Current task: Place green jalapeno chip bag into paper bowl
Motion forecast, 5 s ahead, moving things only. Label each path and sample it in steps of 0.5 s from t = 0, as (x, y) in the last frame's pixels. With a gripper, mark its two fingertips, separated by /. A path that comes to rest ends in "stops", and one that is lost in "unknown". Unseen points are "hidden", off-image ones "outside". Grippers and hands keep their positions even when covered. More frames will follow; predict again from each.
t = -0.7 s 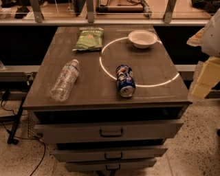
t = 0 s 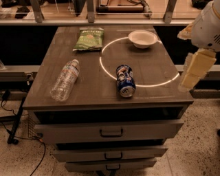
green jalapeno chip bag: (89, 39) (89, 39) (89, 39) (89, 39) (89, 39) (89, 39) (89, 39) (89, 38) (90, 37) (91, 29) (104, 18)
robot gripper with yellow fingers: (183, 89)/(183, 78) (143, 64)/(143, 55) (119, 52)/(120, 44) (104, 48)/(106, 40) (91, 47)/(95, 38) (84, 47)/(89, 36) (81, 47)/(86, 36) (80, 46)/(85, 37) (84, 40)/(87, 35) (87, 30)/(89, 27) (101, 18)/(102, 16)

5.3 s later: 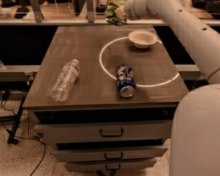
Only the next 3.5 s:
green jalapeno chip bag: (117, 12) (127, 19) (132, 26) (136, 30) (138, 31) (140, 32) stops
robot gripper with yellow fingers: (114, 13)/(114, 10) (124, 20)/(124, 18) (129, 27)/(130, 24) (132, 31)/(133, 28) (130, 33)/(132, 27) (127, 34)/(131, 24) (131, 29)/(133, 22) (150, 21)/(150, 17)

